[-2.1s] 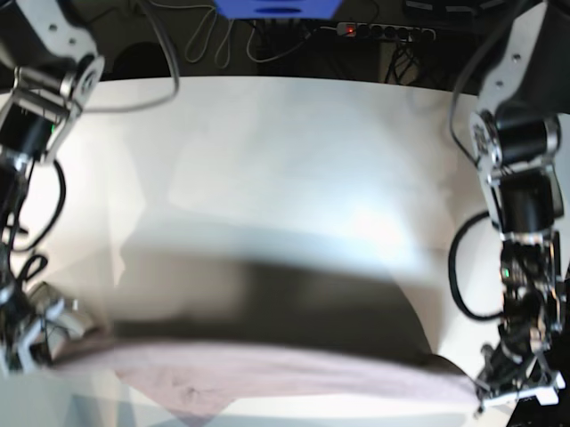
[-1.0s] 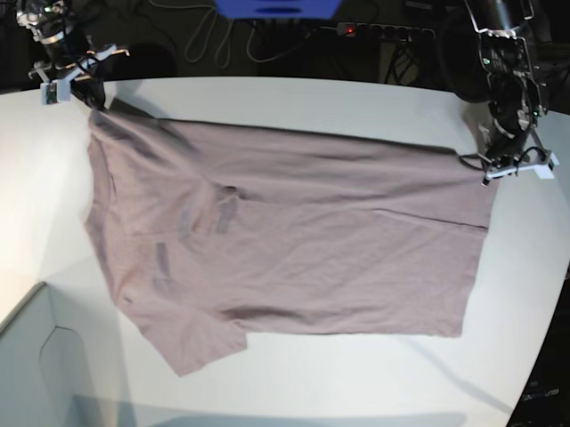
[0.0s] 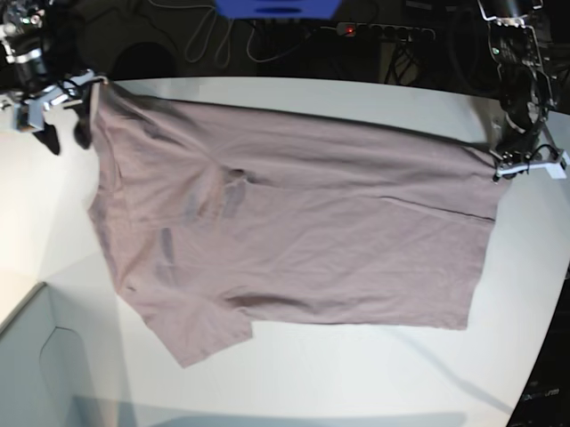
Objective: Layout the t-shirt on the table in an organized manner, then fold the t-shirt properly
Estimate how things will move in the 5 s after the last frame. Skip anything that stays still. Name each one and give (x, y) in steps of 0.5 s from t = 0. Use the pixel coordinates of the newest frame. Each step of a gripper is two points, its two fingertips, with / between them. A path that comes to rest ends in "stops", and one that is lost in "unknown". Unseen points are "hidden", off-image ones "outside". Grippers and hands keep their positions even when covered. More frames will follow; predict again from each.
robot's left gripper: (507, 174)/(507, 175) (506, 171)/(505, 173) (506, 172)/(505, 173) (506, 172)/(505, 173) (506, 172)/(505, 174) (506, 173)/(505, 174) (507, 179)/(506, 180) (506, 179)/(506, 180) (506, 179)/(506, 180) (506, 186)/(505, 187) (506, 186)/(505, 187)
robot's right gripper: (87, 146)/(61, 151) (151, 197)/(124, 206) (151, 197)/(125, 204) (139, 200)/(138, 200) (130, 226)/(128, 226) (137, 212)/(130, 215) (133, 216)/(132, 217) (127, 234)/(126, 234) (122, 238)/(114, 240) (139, 220)/(113, 228) (144, 211)/(120, 218)

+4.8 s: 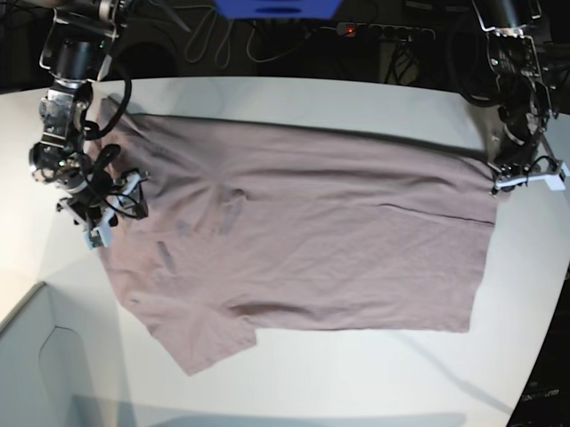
mauve t-shirt: (278, 230) (279, 235) (281, 241) (284, 243) (287, 246) (286, 246) (284, 246) (279, 246) stops
robot's left gripper: (506, 186)/(505, 187) (506, 186)/(505, 188) (505, 186)/(505, 187) (506, 186)/(505, 187) (506, 185)/(505, 186) (506, 185)/(505, 186) (506, 186)/(505, 187) (509, 197)/(509, 199) (510, 203)/(509, 204) stops
robot's right gripper: (144, 215)/(118, 222) (133, 210)/(132, 210) (122, 240)/(121, 240) (131, 269)/(130, 269) (151, 278)/(150, 278) (151, 278)/(142, 282) (139, 260)/(113, 272) (113, 170)/(87, 180) (121, 170)/(101, 178) (119, 184)/(116, 185) (108, 220)/(106, 221)

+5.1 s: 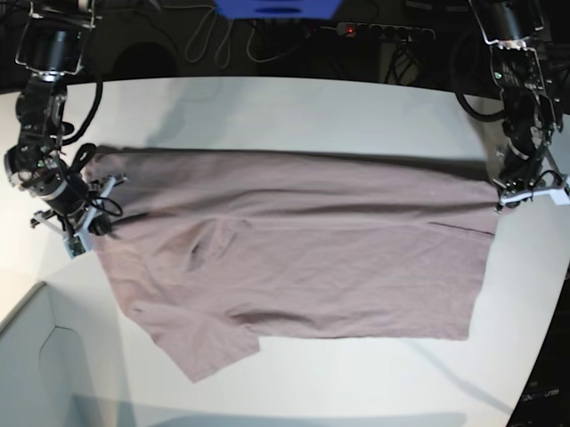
mauve t-shirt: (279, 250) (278, 247) (277, 246) (277, 245) (277, 273) (301, 339) (293, 303) (274, 240) (278, 215) (284, 197) (284, 188)
robot's left gripper: (511, 202)/(510, 204) (511, 203)/(510, 204) (510, 203)/(510, 204) (503, 187)/(503, 188) (501, 209)/(501, 210) (498, 354)/(497, 355) (493, 345)/(492, 346) (507, 193)/(507, 194) (508, 164)/(507, 165) (515, 143)/(515, 144) (514, 118)/(514, 119)
robot's right gripper: (107, 228)/(105, 229) (124, 221)/(120, 223) (96, 200)/(73, 206) (115, 162)/(96, 166) (93, 192)/(90, 193) (72, 383)/(69, 384) (53, 307)/(50, 308) (91, 165)/(88, 166) (100, 123)/(97, 124) (103, 122)/(99, 124) (103, 104)/(100, 105)

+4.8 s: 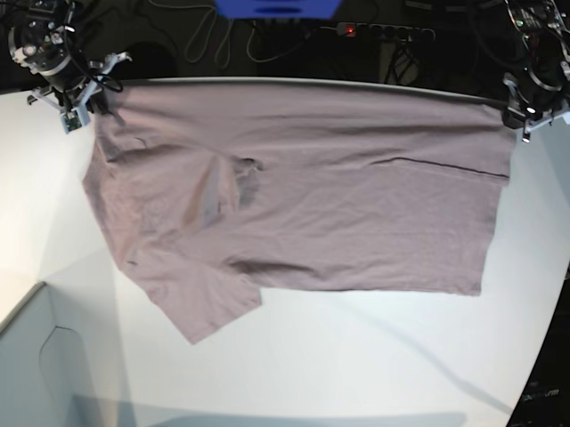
robot's left gripper: (514, 124)/(513, 125) (513, 115)/(513, 116) (520, 109)/(513, 139) (536, 183)/(529, 219) (515, 249)/(496, 284) (495, 245)/(466, 268) (497, 244)/(466, 264) (486, 245)/(483, 247) (476, 250)/(475, 250) (478, 253)/(476, 253) (482, 268)/(481, 268)
robot's right gripper: (103, 109)/(100, 110) (103, 104)/(100, 105) (86, 110)/(63, 117) (92, 229)/(62, 234) (133, 290)/(108, 291) (139, 263)/(116, 262) (143, 260)/(121, 259) (135, 255)/(132, 255) (134, 257)/(132, 257) (118, 261)/(116, 261) (104, 262)/(102, 261)

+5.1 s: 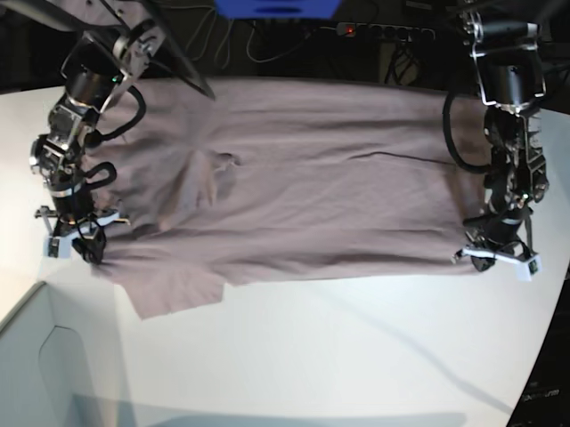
mauve t-shirt: (280, 182) (280, 157) (275, 142) (271, 131) (271, 129) (271, 129) (271, 129) (271, 129) (271, 129) (279, 129) (281, 132)
robot's left gripper: (482, 266)/(481, 266) (495, 229)/(494, 229) (499, 185)/(498, 186) (507, 153)/(506, 154) (489, 142)/(487, 143) (527, 147)/(515, 160) (513, 154)/(504, 168) (507, 160)/(496, 173) (503, 165)/(502, 166) (517, 188)/(516, 189) (518, 198)/(517, 199)
robot's right gripper: (98, 261)/(96, 261) (96, 207)/(93, 207) (96, 162)/(94, 162) (106, 134)/(104, 135) (124, 122)/(121, 123) (125, 137)/(101, 146) (132, 143)/(107, 152) (132, 143)/(107, 152) (130, 146)/(106, 155) (136, 205)/(107, 212) (148, 207)/(119, 216)

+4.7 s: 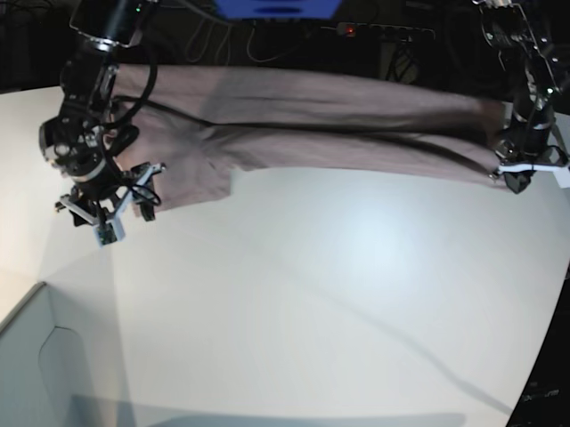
mauve t-shirt: (280, 130) (282, 133) (285, 140) (290, 160) (287, 182) (291, 177) (293, 170) (293, 158) (291, 152) (290, 148) (289, 145)
robot's left gripper: (516, 189)/(516, 190) (517, 204)/(516, 205) (515, 214)/(515, 215) (511, 265)/(510, 266) (504, 286)/(503, 287) (492, 290)/(492, 291) (490, 274)/(489, 275) (498, 264)/(498, 264) (498, 248)/(497, 249) (512, 246)/(512, 246) (511, 241)/(510, 242)
robot's right gripper: (148, 216)/(116, 226) (154, 205)/(126, 213) (157, 214)/(144, 218) (139, 289)/(137, 290) (138, 325)/(136, 326) (136, 258)/(134, 259) (126, 214)/(124, 215) (126, 163)/(124, 164) (131, 132)/(129, 133) (139, 119)/(136, 120) (145, 100)/(142, 101)

